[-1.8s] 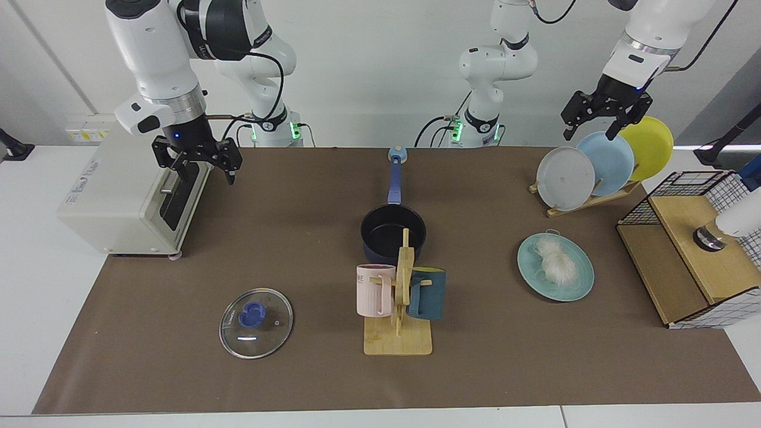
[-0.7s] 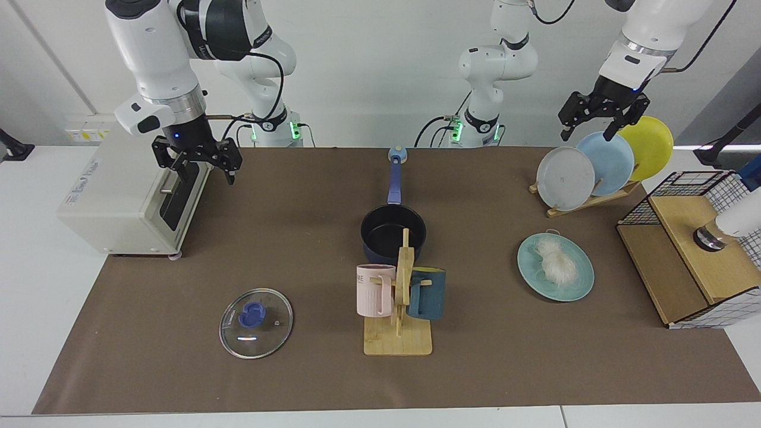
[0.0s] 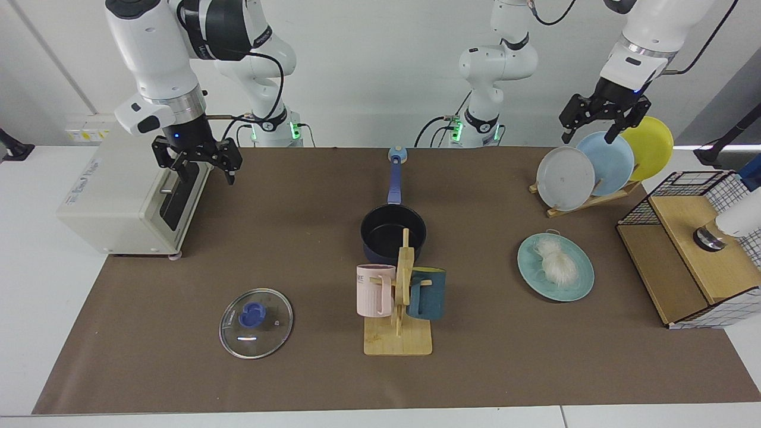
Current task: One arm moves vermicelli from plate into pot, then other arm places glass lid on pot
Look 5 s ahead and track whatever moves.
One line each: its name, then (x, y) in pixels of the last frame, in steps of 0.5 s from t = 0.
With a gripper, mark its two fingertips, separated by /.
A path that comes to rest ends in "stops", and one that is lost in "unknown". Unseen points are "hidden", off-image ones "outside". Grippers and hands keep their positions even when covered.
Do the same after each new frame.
white vermicelli bundle: (556, 262) (556, 262) (556, 262) (556, 262) (556, 262) (558, 262) (563, 255) (560, 240) (499, 191) (423, 192) (399, 215)
left gripper: (182, 177)/(231, 183) (182, 177)/(231, 183) (182, 177)/(231, 183) (182, 177)/(231, 183) (182, 177)/(231, 183) (182, 177)/(231, 183) (182, 177)/(231, 183) (182, 177)/(231, 183) (185, 175)/(235, 181) (181, 166)/(230, 172) (193, 227)/(241, 229)
right gripper: (566, 143)/(609, 143) (567, 212)/(609, 210) (554, 250)/(589, 246) (545, 262)/(577, 259) (542, 266)/(571, 262) (546, 267)/(566, 263) (551, 256)/(567, 253) (549, 237)/(564, 235) (490, 183)/(507, 182) (416, 181)/(432, 182) (392, 205)/(408, 207)

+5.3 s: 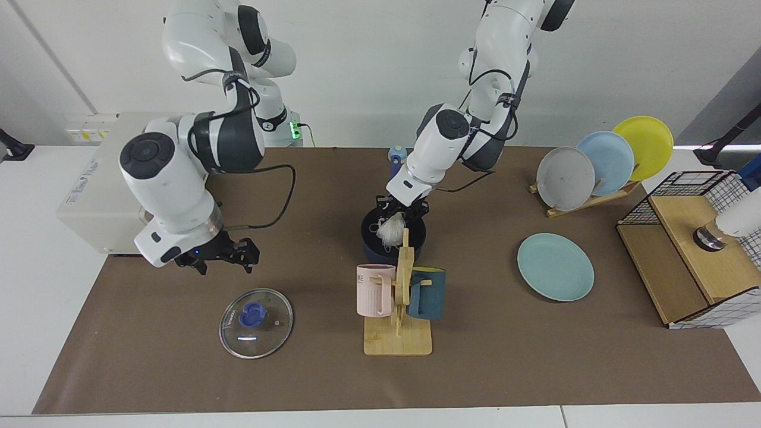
glass lid with blue knob: (256, 322) (256, 322) (256, 322) (256, 322) (254, 321) (252, 319) (261, 277) (295, 249) (362, 225) (392, 230) (393, 231)
left gripper: (202, 273)/(250, 272) (214, 297)/(261, 296) (227, 319)/(269, 315) (233, 321)/(269, 317) (236, 320)/(265, 317) (238, 318)/(260, 315) (243, 275)/(269, 274) (277, 245)/(305, 245) (347, 218)/(375, 219) (379, 223)/(407, 224) (381, 224)/(409, 225)
right gripper: (384, 220)/(401, 222) (383, 222)/(399, 225) (382, 224)/(398, 226) (382, 230)/(399, 233) (382, 235)/(403, 238) (382, 235)/(409, 241) (416, 215)/(452, 217) (463, 185)/(503, 187) (537, 151)/(581, 154) (563, 155)/(608, 157) (564, 157)/(608, 158)

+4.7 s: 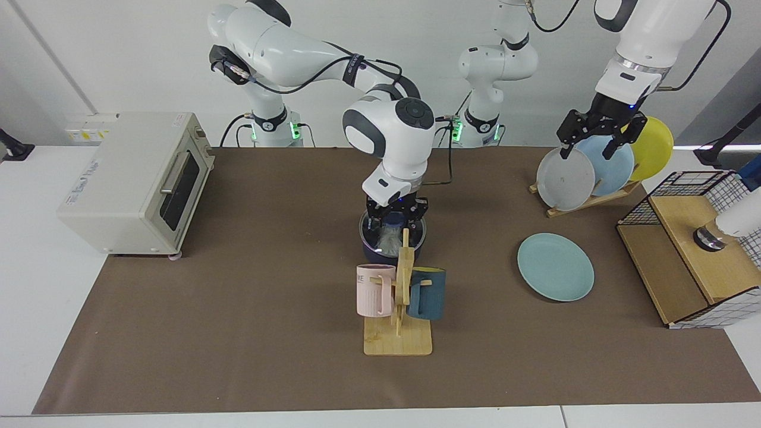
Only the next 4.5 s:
left gripper: (380, 224)/(408, 225) (382, 225)/(409, 226) (382, 224)/(409, 225) (381, 225)/(411, 226) (380, 226)/(411, 227) (376, 222)/(412, 224) (366, 213)/(408, 215) (316, 192)/(362, 194) (236, 188)/(284, 190) (220, 196)/(267, 199)

